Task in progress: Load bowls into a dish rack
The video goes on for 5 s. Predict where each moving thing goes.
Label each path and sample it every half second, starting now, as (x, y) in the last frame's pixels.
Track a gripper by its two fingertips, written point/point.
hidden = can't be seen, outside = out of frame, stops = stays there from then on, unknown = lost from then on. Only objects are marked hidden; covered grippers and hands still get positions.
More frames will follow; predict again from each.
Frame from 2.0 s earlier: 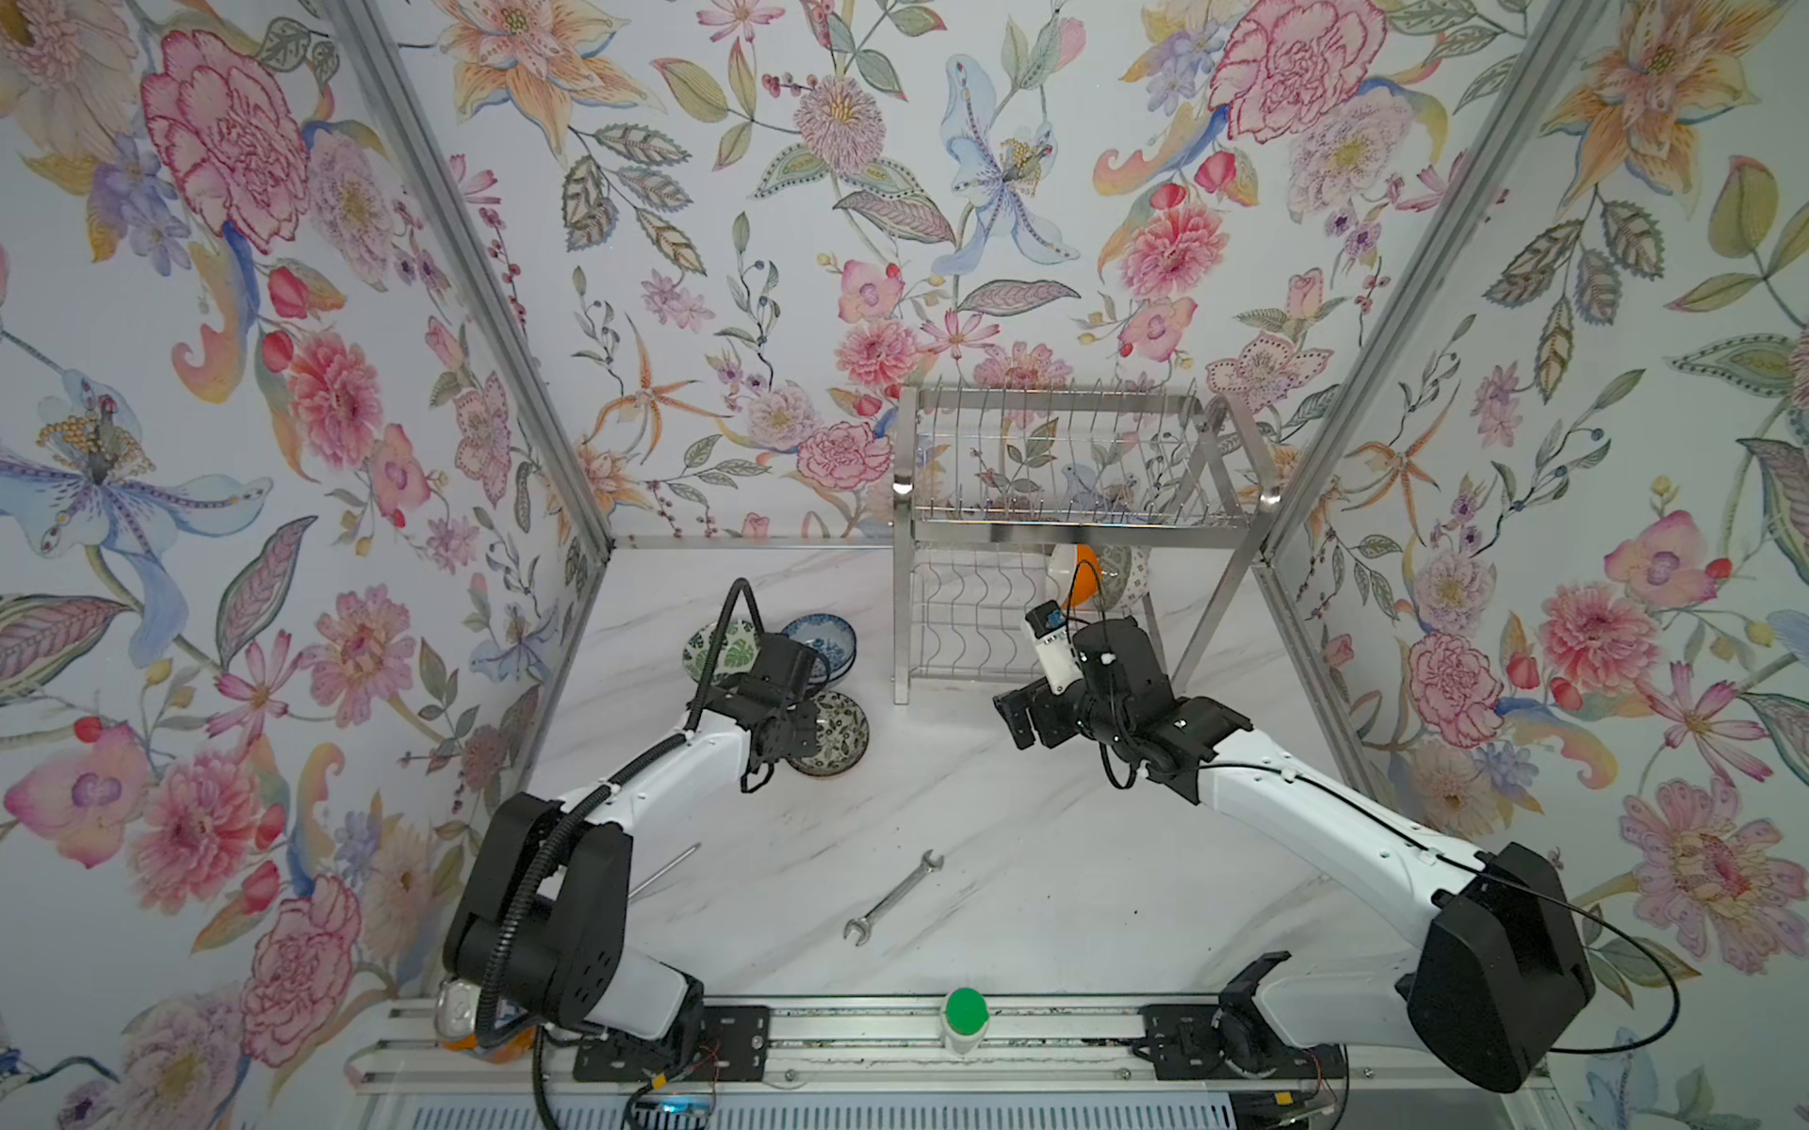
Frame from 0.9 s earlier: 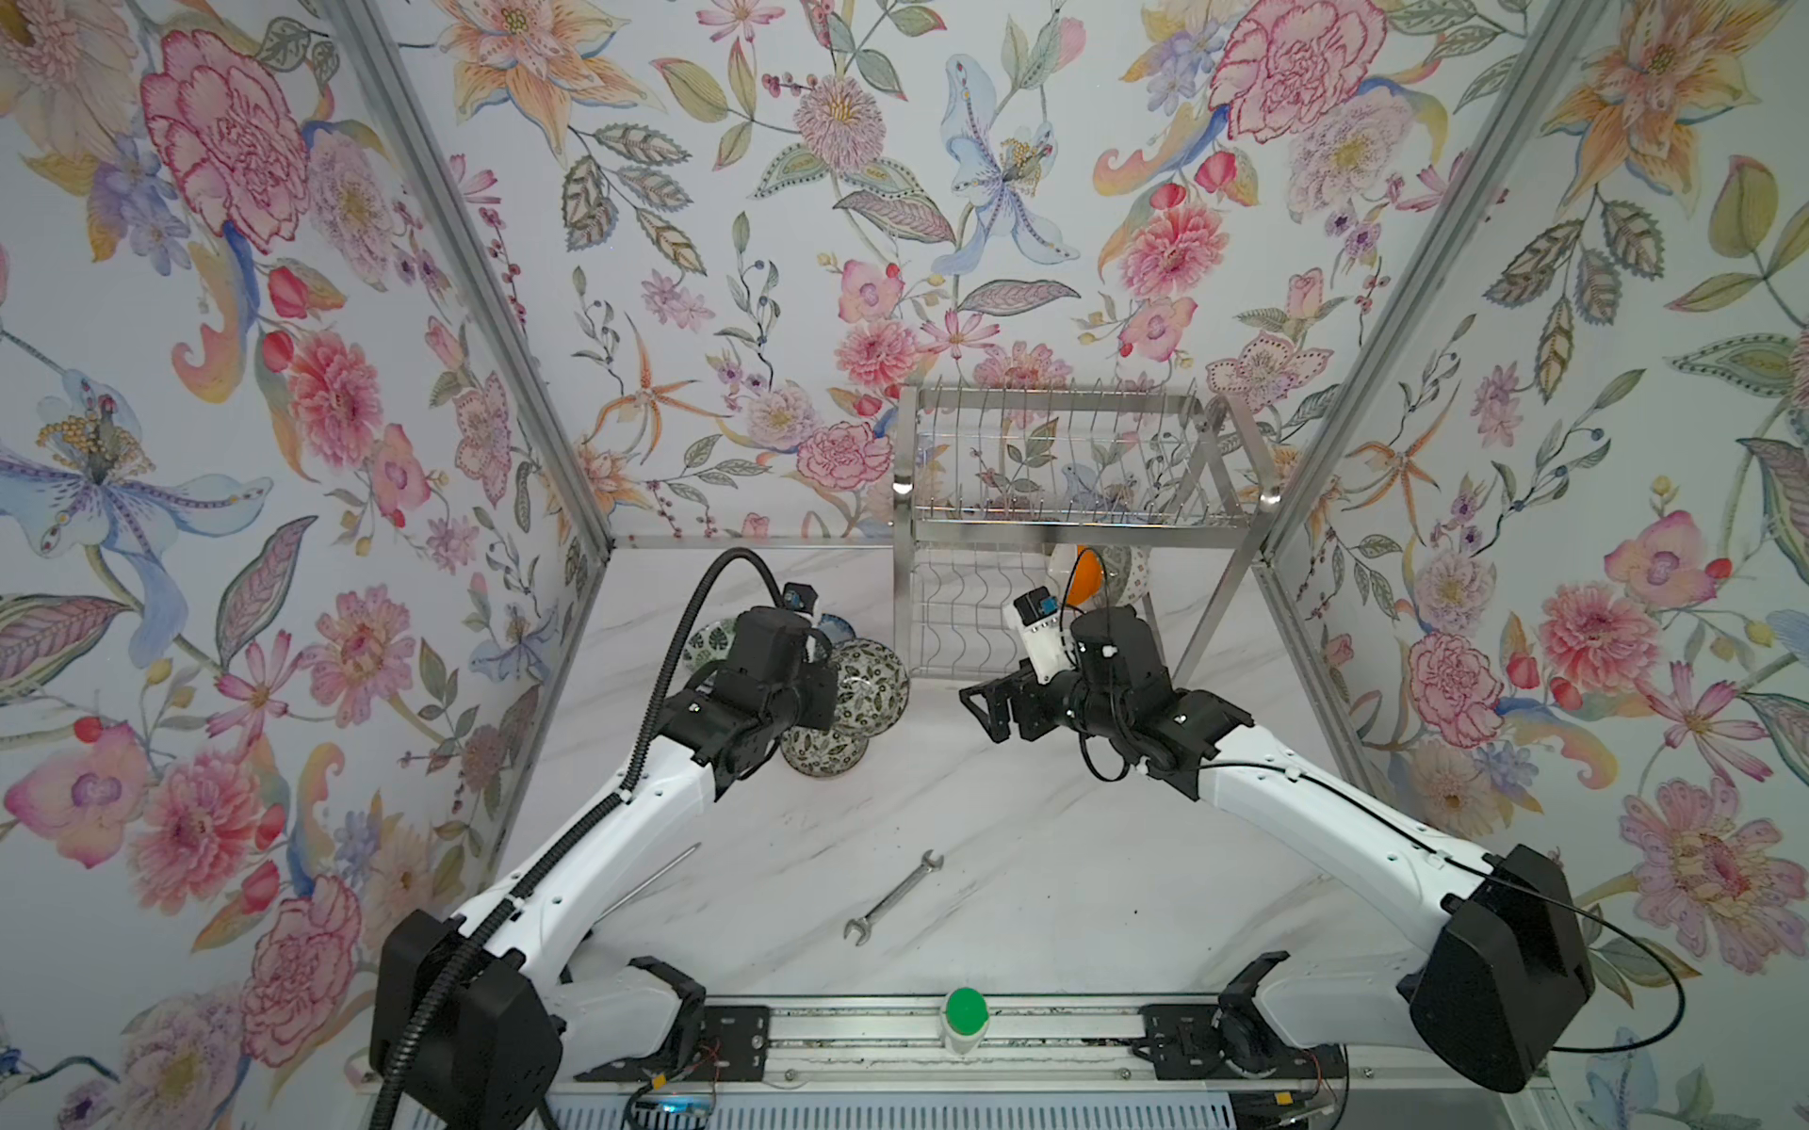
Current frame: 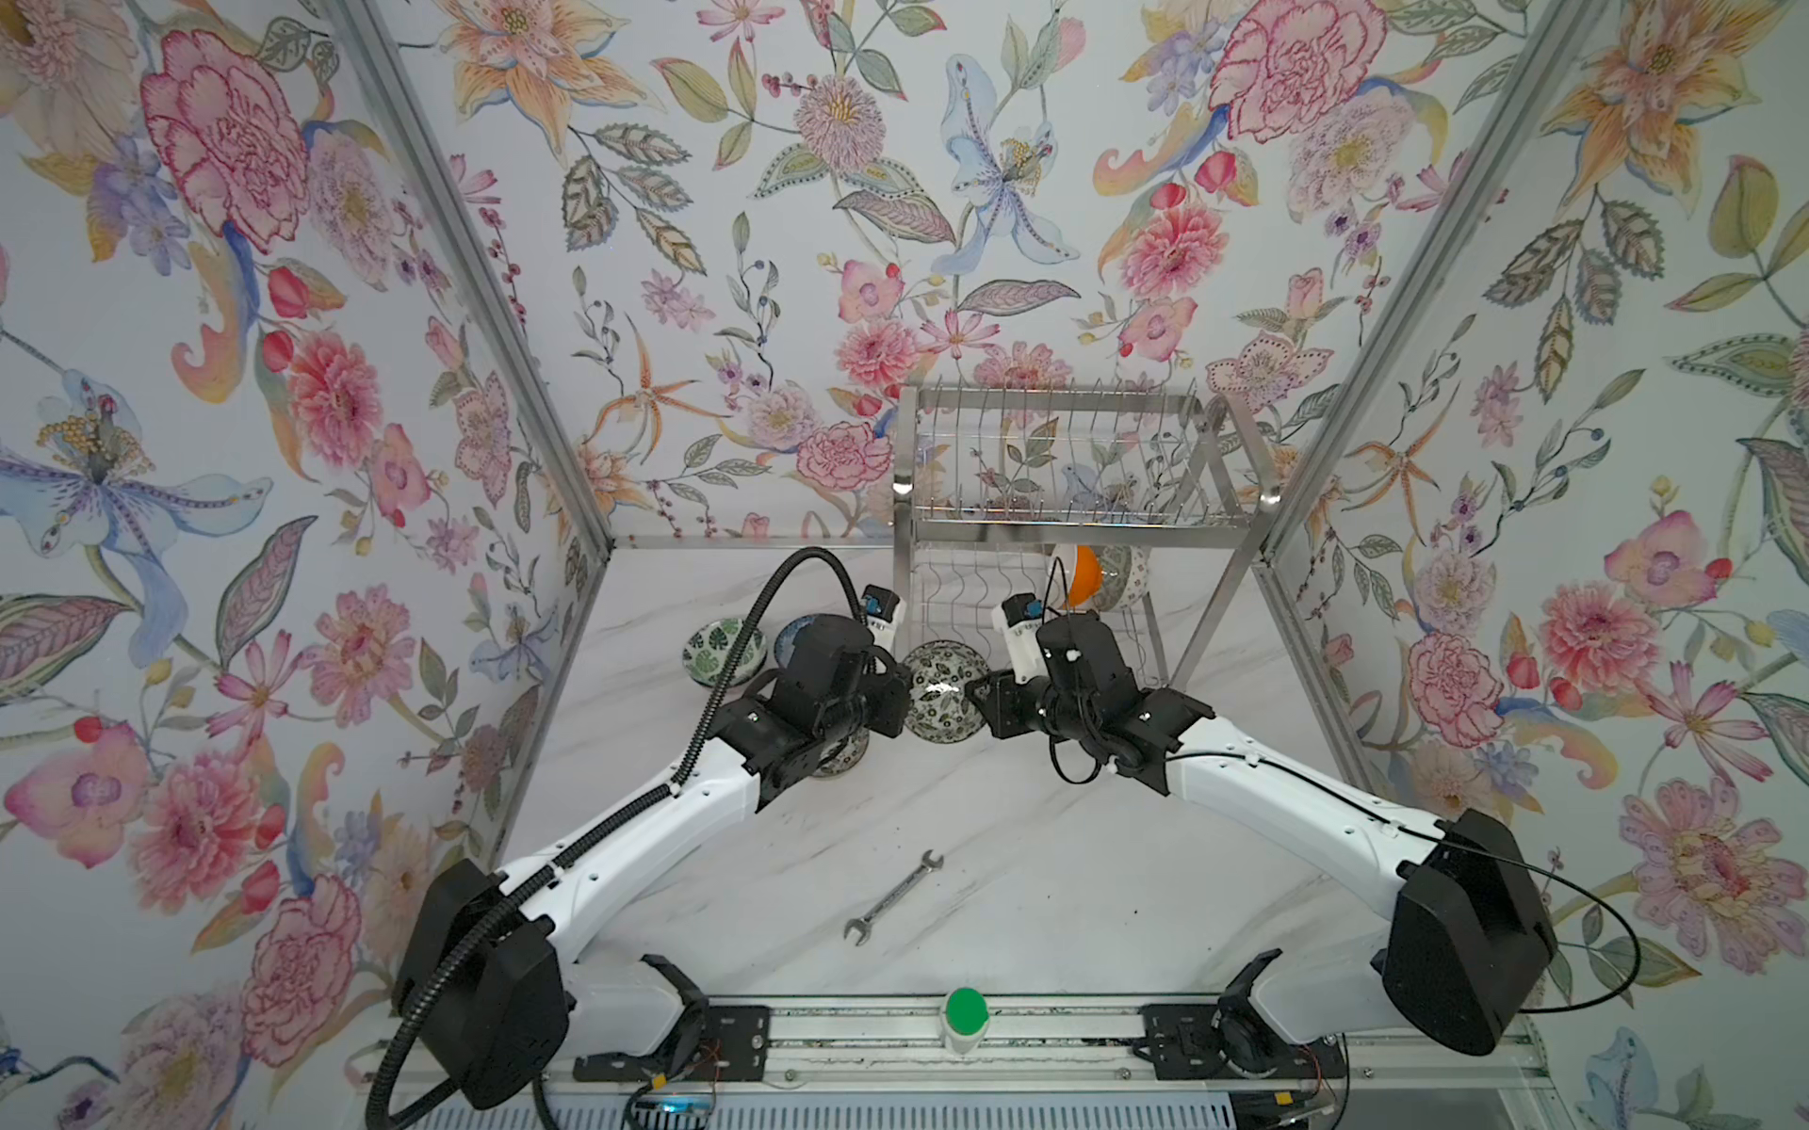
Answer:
black-and-white patterned bowl with pink exterior: (944, 689) (971, 698) (999, 676) (1023, 638) (1034, 603) (1032, 582) stops
robot's left gripper: (904, 671)/(908, 672) (860, 656)/(930, 679) (768, 646)/(844, 658) (768, 647)/(845, 658) (766, 647)/(843, 657) (764, 649)/(840, 659) stops
robot's right gripper: (966, 690)/(979, 687) (992, 691)/(996, 690) (1037, 658)/(1041, 656) (1033, 604)/(1035, 602) (1042, 571)/(1044, 568) (1037, 550)/(1039, 547) (1035, 539)/(1037, 536) stops

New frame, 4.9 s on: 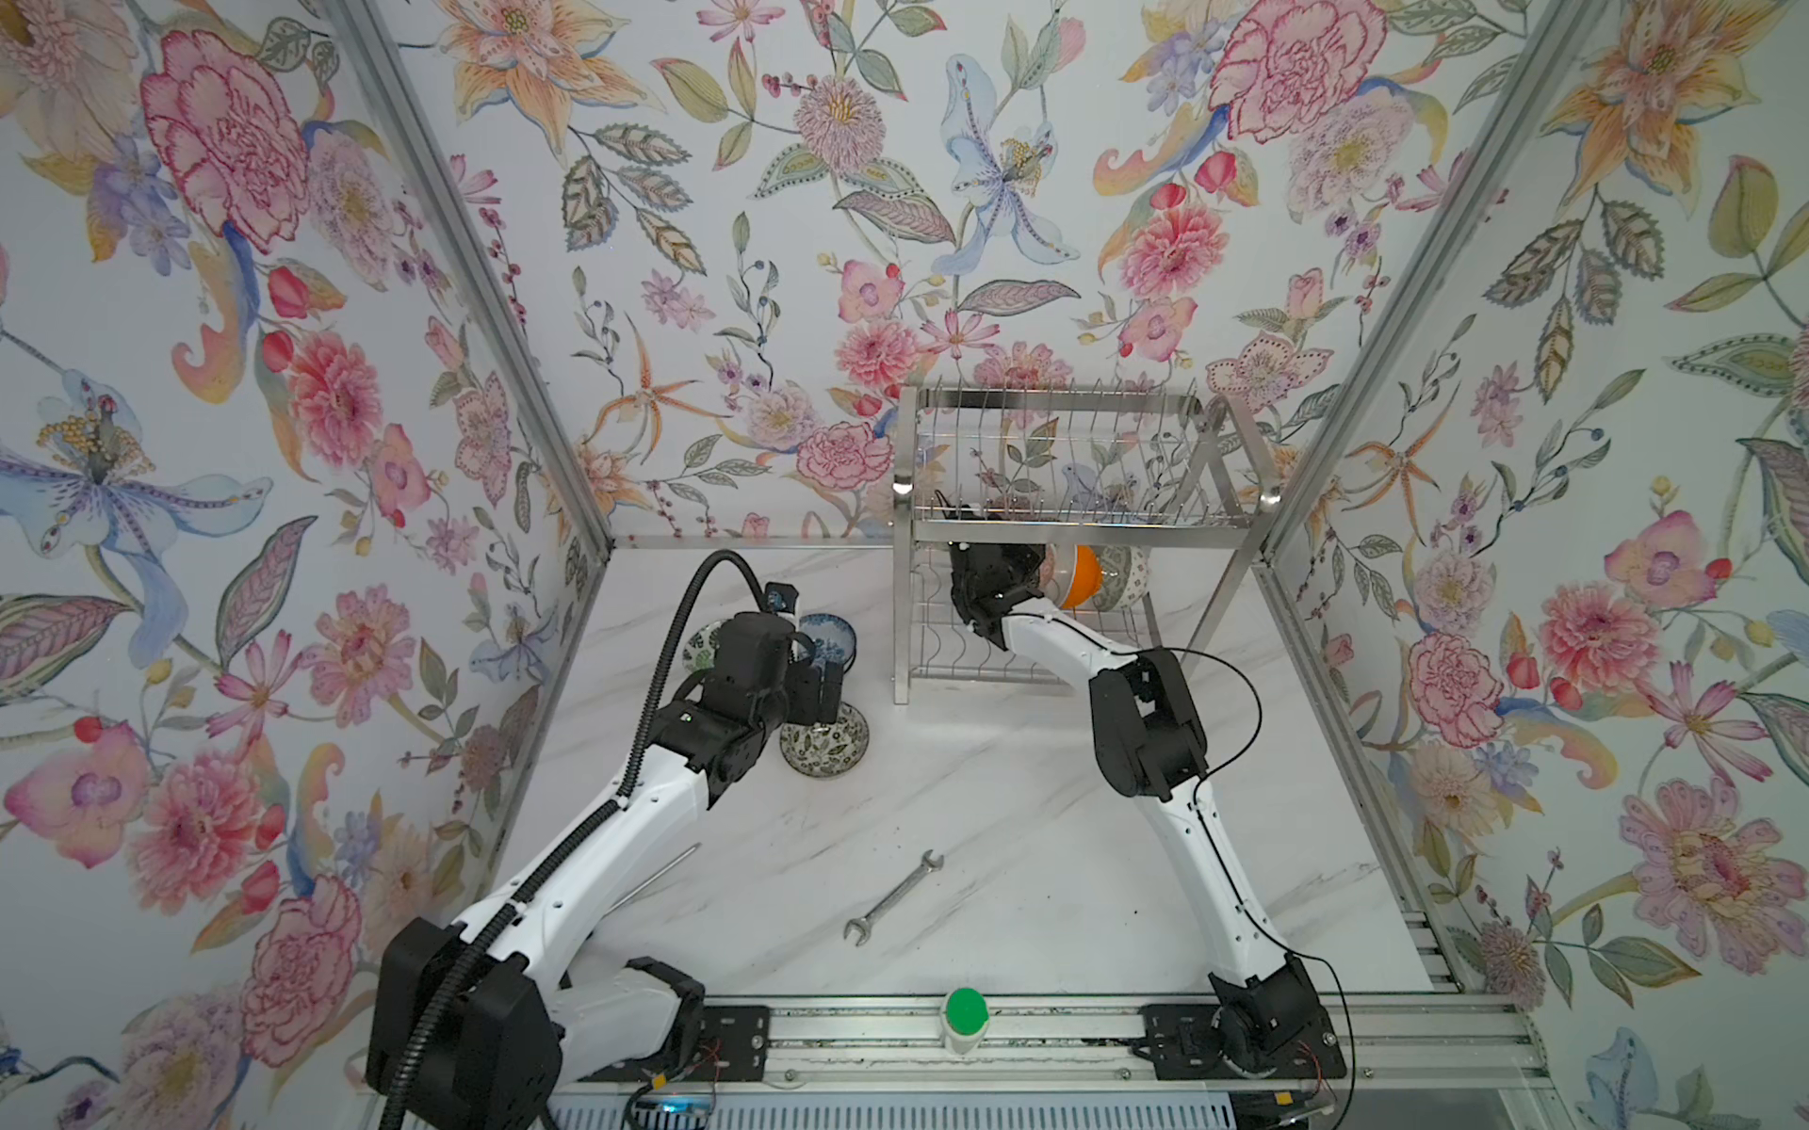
robot's left gripper: (758, 660)/(834, 671) (760, 661)/(835, 672) (761, 662)/(835, 673) (761, 662)/(836, 673) (764, 664)/(838, 675) (764, 664)/(838, 675) (763, 666)/(837, 678) (743, 702)/(819, 708) (749, 750)/(820, 746) (759, 754)/(827, 750) (769, 752)/(827, 749)
robot's right gripper: (1037, 538)/(1042, 531) (1035, 543)/(1044, 531) (1025, 550)/(1046, 524) (1008, 554)/(1041, 512) (991, 589)/(1023, 543) (999, 597)/(1036, 550) (1003, 620)/(1046, 571) (993, 669)/(1053, 622) (979, 693)/(1043, 660) (1012, 672)/(1078, 654) (1048, 669)/(1117, 656)

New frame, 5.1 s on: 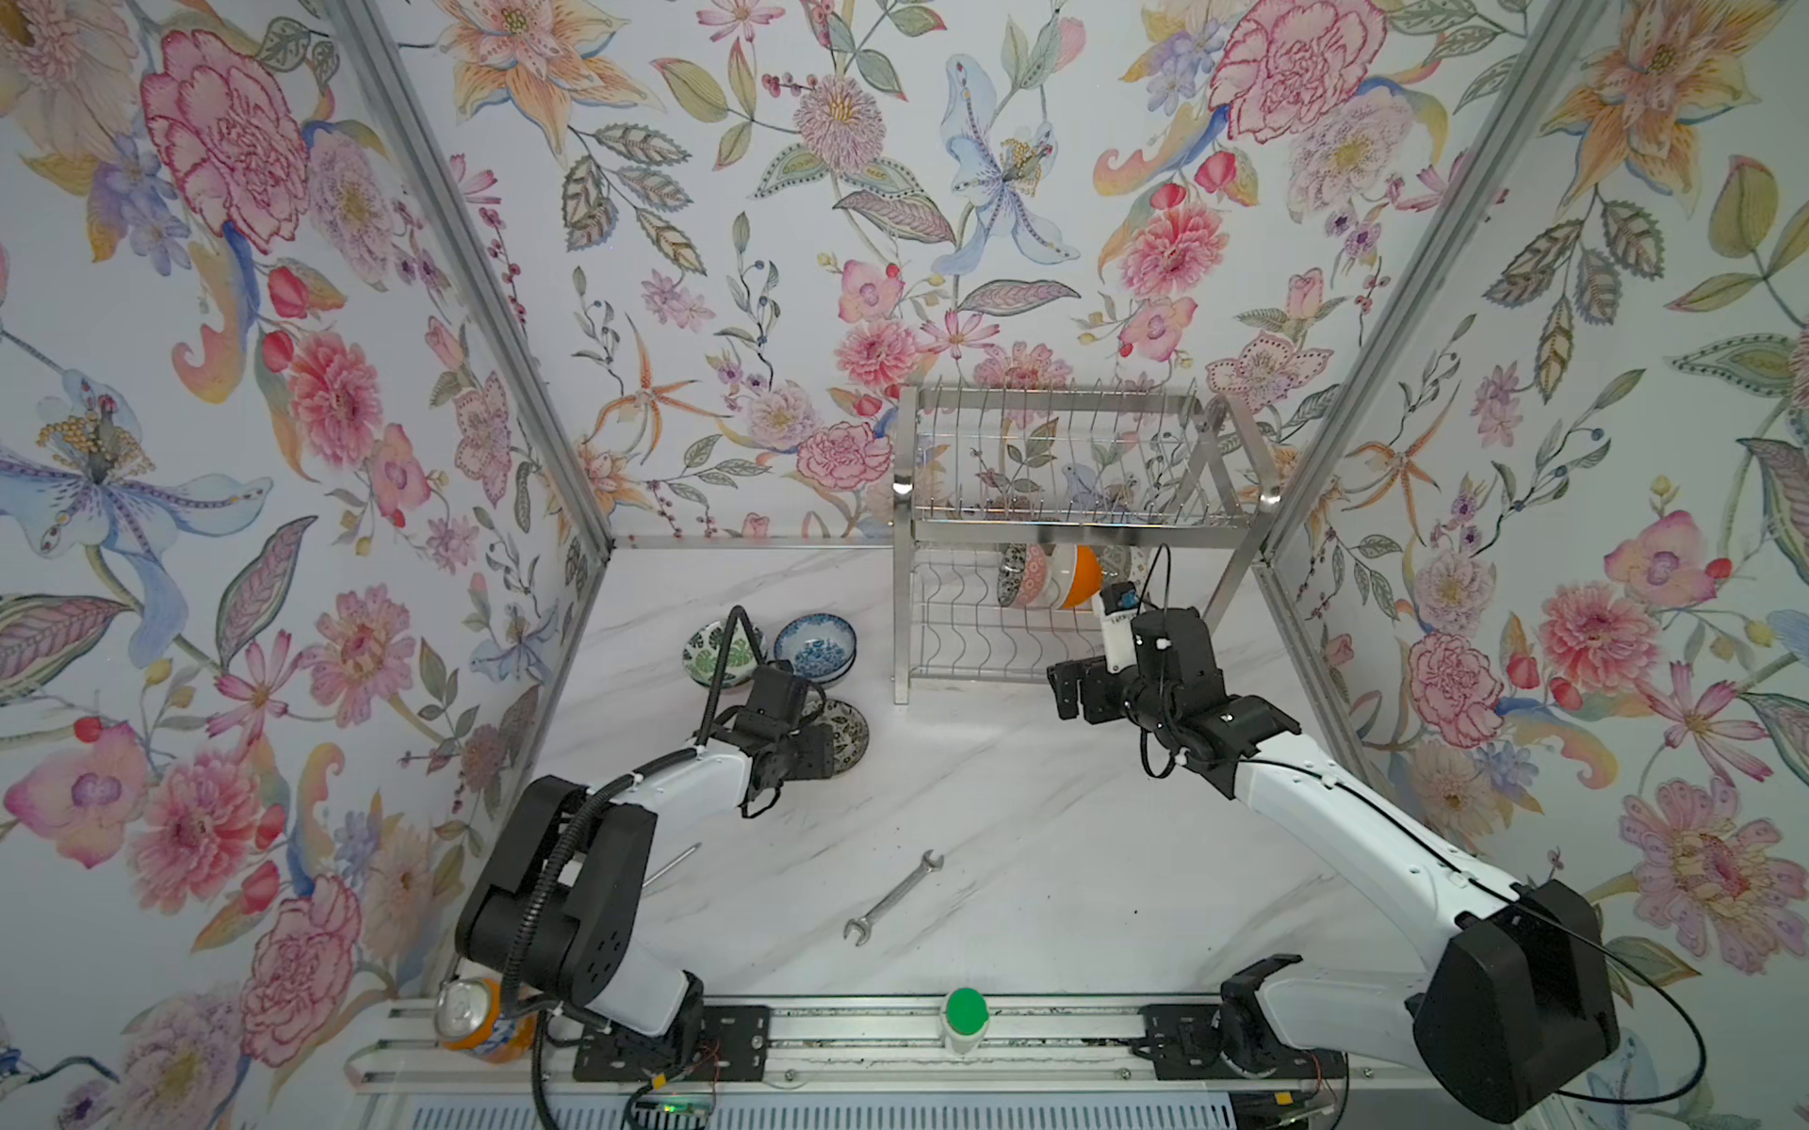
black-and-white patterned bowl with pink exterior: (825, 737) (834, 737) (837, 737) (814, 729) (873, 699) (911, 691) (935, 685) (943, 684) (953, 689) (970, 690) (981, 654)
robot's left gripper: (771, 752)/(826, 749) (800, 740)/(813, 739) (799, 738)/(805, 738) (771, 720)/(778, 721) (839, 686)/(846, 688) (877, 669)/(883, 671) (900, 668)/(906, 670) (915, 659)/(921, 661) (904, 654)/(937, 665) (812, 612)/(890, 633) (785, 627)/(864, 644)
robot's right gripper: (1049, 673)/(1118, 659) (1054, 679)/(1123, 666) (1052, 681)/(1121, 668) (1043, 675)/(1111, 660) (1006, 672)/(1069, 655) (976, 675)/(1035, 660) (963, 673)/(1020, 659) (961, 664)/(983, 659) (970, 673)/(977, 671) (995, 679)/(1002, 676) (1010, 626)/(1016, 621)

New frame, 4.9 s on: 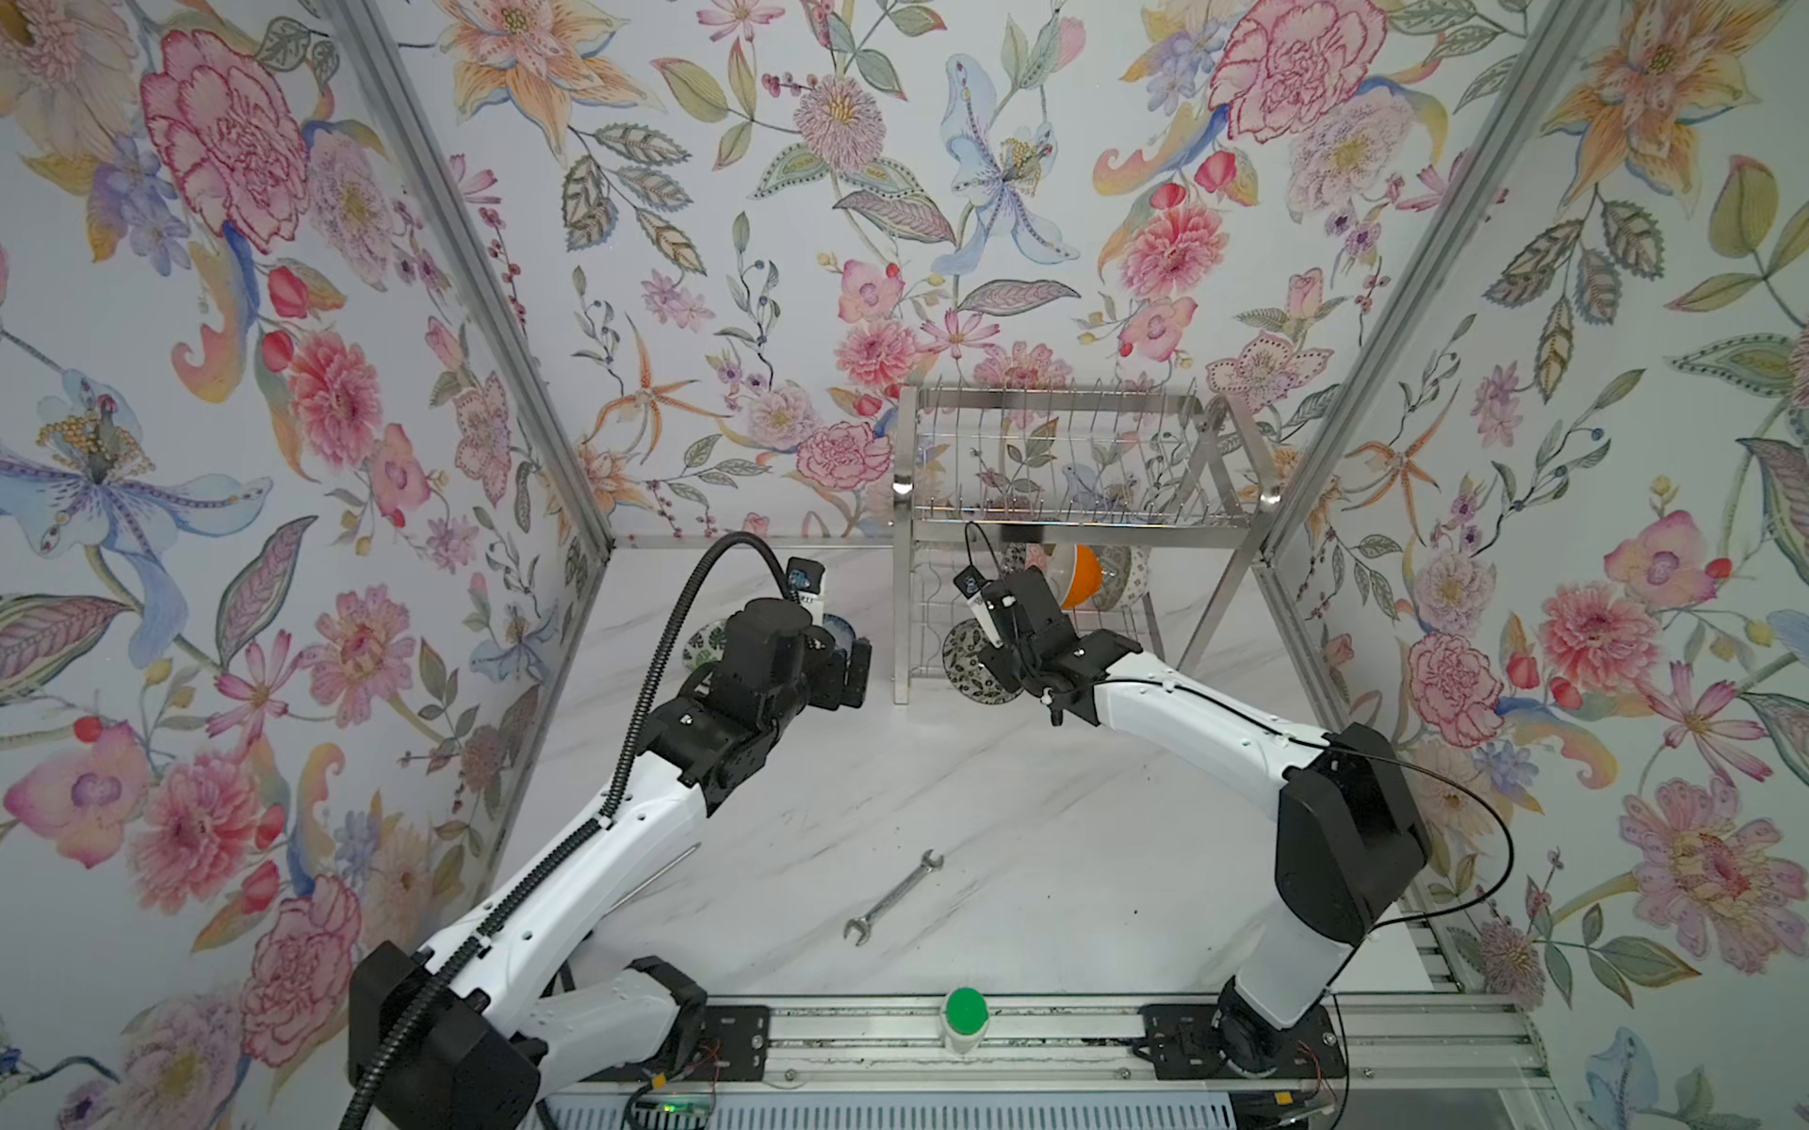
black-and-white patterned bowl with pink exterior: (981, 661) (983, 628) (985, 605) (987, 585) (992, 571) stops
robot's right gripper: (1007, 633)/(1014, 627) (1006, 600)/(1011, 594) (992, 570)/(996, 565) (988, 554)/(991, 549) (1004, 548)/(1007, 543) (998, 546)/(1002, 542) (1002, 549)/(1007, 545) (999, 562)/(1004, 558) (1002, 568)/(1007, 565) (1004, 573)/(1009, 570) (1007, 549)/(1013, 547)

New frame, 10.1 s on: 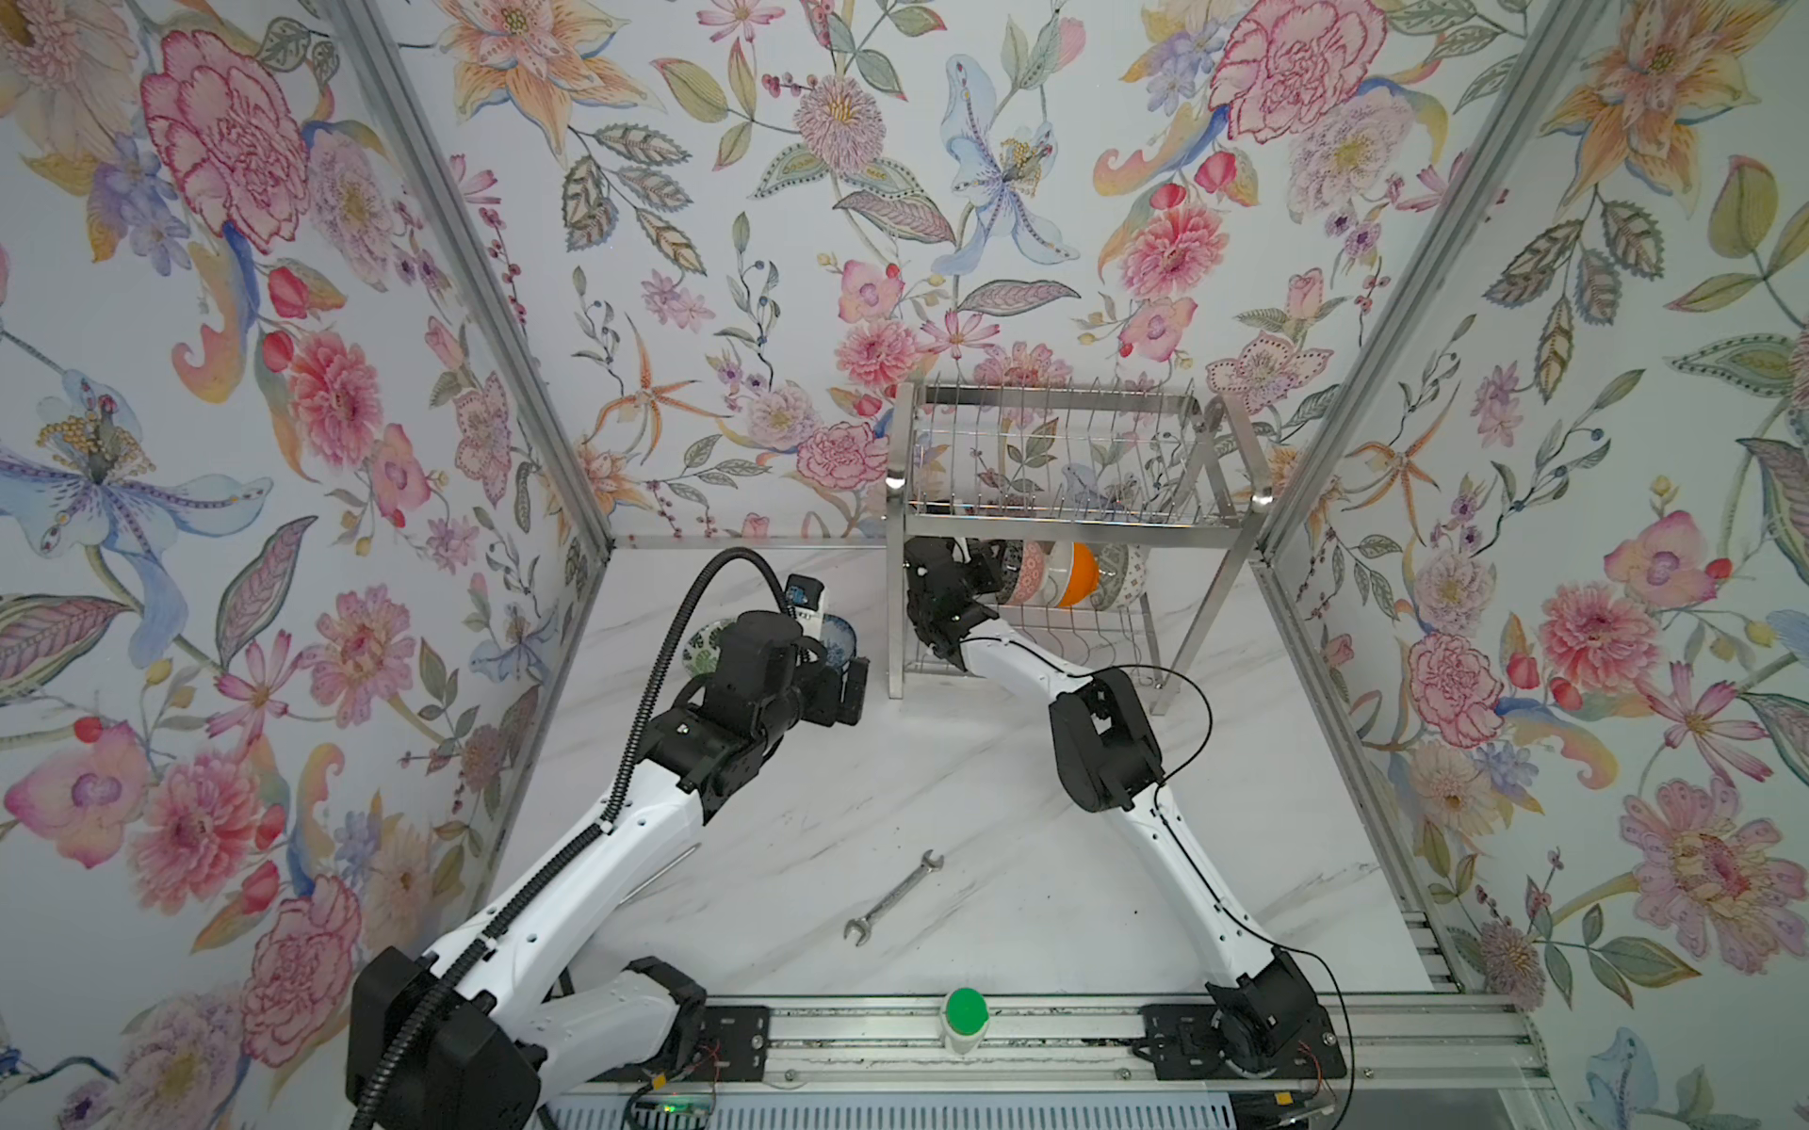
robot's left gripper: (790, 645)/(865, 664) (790, 645)/(865, 664) (790, 645)/(865, 664) (790, 643)/(865, 662) (794, 643)/(868, 662) (796, 643)/(870, 661) (789, 644)/(865, 660) (700, 685)/(774, 669) (668, 713)/(729, 681) (678, 696)/(723, 669) (682, 680)/(710, 664)
robot's right gripper: (997, 541)/(1002, 540) (991, 543)/(1007, 540) (980, 551)/(999, 546) (953, 555)/(1003, 541) (947, 568)/(1001, 547) (948, 590)/(1006, 566) (951, 626)/(1012, 597) (975, 675)/(1038, 634) (1017, 676)/(1083, 653) stops

